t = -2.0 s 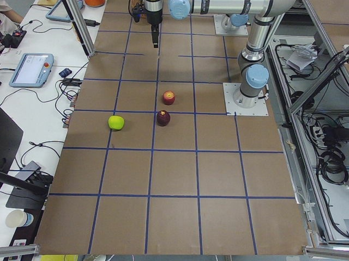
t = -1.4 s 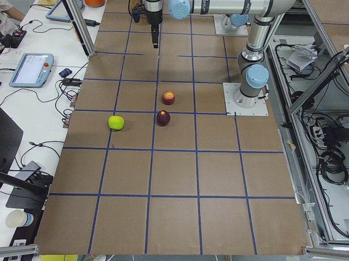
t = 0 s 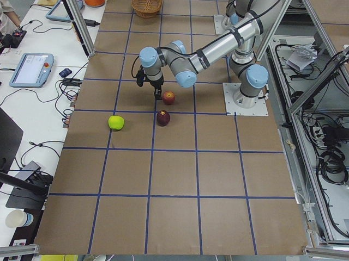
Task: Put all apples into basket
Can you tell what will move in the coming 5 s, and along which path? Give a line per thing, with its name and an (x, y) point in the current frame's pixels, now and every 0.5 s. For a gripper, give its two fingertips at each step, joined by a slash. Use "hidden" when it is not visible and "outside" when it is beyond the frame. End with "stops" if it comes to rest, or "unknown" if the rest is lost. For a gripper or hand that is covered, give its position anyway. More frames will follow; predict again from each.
red-yellow apple: (168, 98) (168, 98) (168, 98) (167, 97) (165, 94) (158, 78) (154, 63) (156, 57) (157, 52) (157, 52) hidden
robot's left gripper: (161, 99)/(161, 86) (165, 102)/(166, 89) (169, 104)/(169, 91) (168, 106)/(168, 93) (166, 103)/(166, 92) (155, 84)/(156, 74) (152, 61)/(152, 52) (156, 55)/(156, 47) (157, 56)/(157, 46) (149, 60)/(149, 49) (146, 84)/(146, 73)
robot's right gripper: outside outside outside outside outside outside outside outside outside outside (161, 7)/outside

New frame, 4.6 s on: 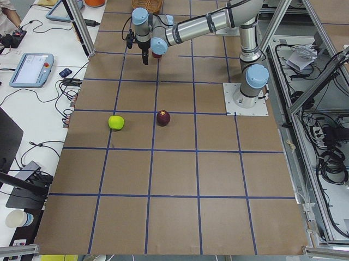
red-yellow apple: (157, 52) hidden hidden (157, 52) (157, 52) (157, 52) (153, 40) (150, 21) (149, 5) hidden hidden
dark red apple: (163, 118) (163, 118) (163, 118) (163, 118) (163, 118) (163, 118) (158, 110) (152, 91) (148, 69) (150, 62) (153, 56)
robot's left gripper: (147, 64)/(147, 53) (146, 93)/(146, 81) (150, 115)/(150, 102) (158, 120)/(158, 107) (161, 122)/(161, 109) (163, 123)/(163, 111) (161, 120)/(161, 110) (149, 97)/(150, 87) (147, 69)/(147, 60) (152, 56)/(152, 48) (155, 55)/(155, 48)
robot's right gripper: outside (158, 13)/(162, 6) (154, 33)/(160, 26) (156, 47)/(161, 40) (155, 53)/(160, 46) (155, 56)/(160, 49) (152, 50)/(157, 45) (147, 24)/(153, 19) (148, 2)/outside outside (148, 1)/outside

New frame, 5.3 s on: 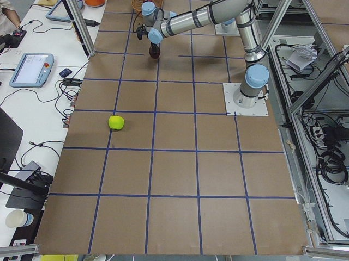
dark red apple: (154, 52) (154, 52) hidden hidden hidden (154, 52) (154, 52) (154, 52) (152, 46) (149, 40) hidden
green apple: (116, 122) (116, 122) (116, 122) (116, 122) (116, 122) (116, 122) (116, 122) (116, 122) (114, 117) (114, 104) (122, 82)
robot's left gripper: (155, 55)/(154, 45) (145, 49)/(144, 39) (135, 65)/(134, 54) (128, 96)/(129, 83) (122, 118)/(126, 103) (117, 128)/(121, 113) (117, 129)/(121, 115) (116, 130)/(120, 116) (114, 127)/(117, 115) (111, 113)/(115, 101) (119, 86)/(121, 75)
robot's right gripper: (147, 5)/(149, 1) (146, 5)/(149, 1) (145, 1)/outside (143, 8)/(147, 3) (146, 31)/(153, 25) (151, 45)/(157, 39) (152, 50)/(158, 44) (152, 54)/(158, 47) (153, 55)/(158, 49) (146, 35)/(151, 30) outside

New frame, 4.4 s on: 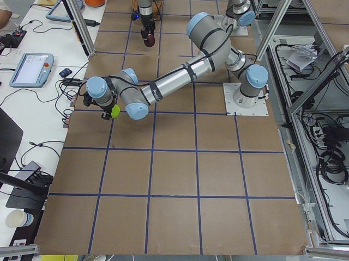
green apple: (112, 110) (120, 87) (129, 65) (137, 48) (144, 50) (149, 51) (153, 52) stops
robot's left gripper: (111, 117)/(114, 105) (116, 93)/(119, 82) (127, 66)/(128, 56) (138, 52)/(138, 44) (145, 54)/(146, 46) (151, 54)/(151, 46) (148, 51)/(148, 41) (144, 47)/(145, 36) (147, 42)/(148, 32) (152, 44)/(153, 33) (156, 45)/(156, 34)
robot's right gripper: (148, 44)/(153, 39) (145, 6)/(151, 1) outside outside outside outside outside outside outside (148, 1)/outside (144, 22)/(150, 15)

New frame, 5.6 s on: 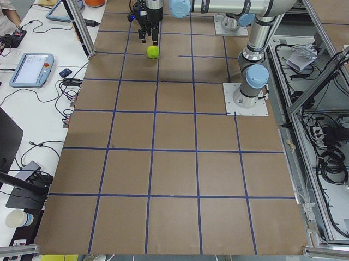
robot's right gripper: (145, 44)/(150, 37) (149, 52)/(153, 45) (151, 56)/(155, 48) (151, 59)/(155, 52) (148, 55)/(151, 49) (142, 29)/(146, 24) (143, 6)/(146, 1) (145, 1)/outside (146, 4)/outside (146, 8)/(147, 2) outside

